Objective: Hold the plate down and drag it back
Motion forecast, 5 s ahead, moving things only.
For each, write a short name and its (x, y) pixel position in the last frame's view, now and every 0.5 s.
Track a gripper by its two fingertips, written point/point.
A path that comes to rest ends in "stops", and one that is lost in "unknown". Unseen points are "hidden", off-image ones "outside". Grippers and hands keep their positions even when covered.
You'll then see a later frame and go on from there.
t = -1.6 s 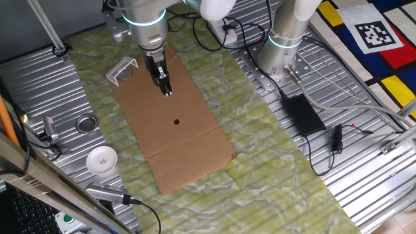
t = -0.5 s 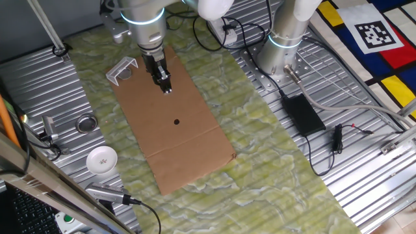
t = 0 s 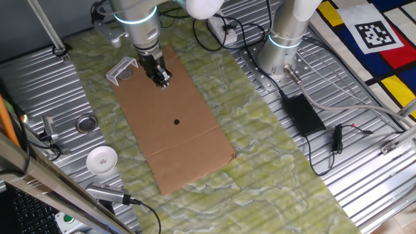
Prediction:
gripper: (164, 89)/(158, 84) (160, 86)/(160, 86) (155, 82)/(155, 82) (147, 75)/(147, 75) (141, 75)/(141, 75) (140, 74)/(140, 74) (140, 74)/(140, 74) (139, 74)/(139, 74) (139, 74)/(139, 74) (137, 74)/(137, 74) (135, 73)/(135, 73)

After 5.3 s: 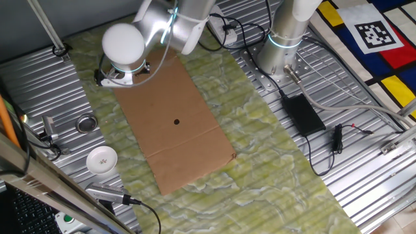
gripper: (134, 73)/(134, 73) (133, 74)/(133, 74) (132, 74)/(132, 74) (130, 74)/(130, 74) (129, 74)/(129, 74) (128, 74)/(128, 74) (127, 75)/(127, 75) stops

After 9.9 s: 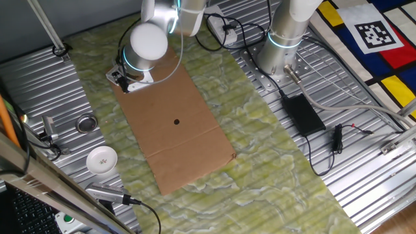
small round metal plate: hidden hidden hidden hidden (125, 78) (126, 80) (127, 81) (128, 83) (129, 84) (129, 84) (131, 86)
gripper: (126, 80)/(126, 80) (127, 81)/(127, 81) (127, 81)/(127, 81) (128, 81)/(128, 81) (128, 83)/(128, 83) (129, 84)/(129, 84) (130, 85)/(130, 85) (131, 85)/(131, 85) (132, 87)/(132, 87) stops

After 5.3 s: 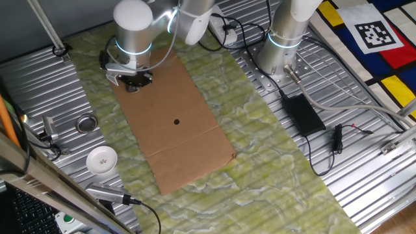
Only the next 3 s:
small round metal plate: (133, 87) (134, 89) (136, 91) (138, 93) (140, 94) stops
gripper: (137, 89)/(137, 89) (139, 92)/(139, 92) (141, 94)/(141, 94) (143, 95)/(143, 95) (145, 97)/(145, 97) (148, 97)/(148, 97) (152, 93)/(152, 93)

